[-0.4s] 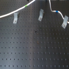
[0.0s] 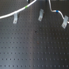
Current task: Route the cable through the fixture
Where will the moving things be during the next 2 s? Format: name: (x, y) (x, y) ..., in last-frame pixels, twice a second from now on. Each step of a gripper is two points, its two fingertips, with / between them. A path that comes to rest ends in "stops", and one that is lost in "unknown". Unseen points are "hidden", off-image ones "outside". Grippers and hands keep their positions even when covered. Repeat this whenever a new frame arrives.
white cable with colored tape: (32, 8) (34, 10) (35, 11) (34, 12) (35, 12)
robot gripper: outside outside (40, 5)/(41, 4) (38, 5)/(39, 4) (39, 8)/(40, 6)

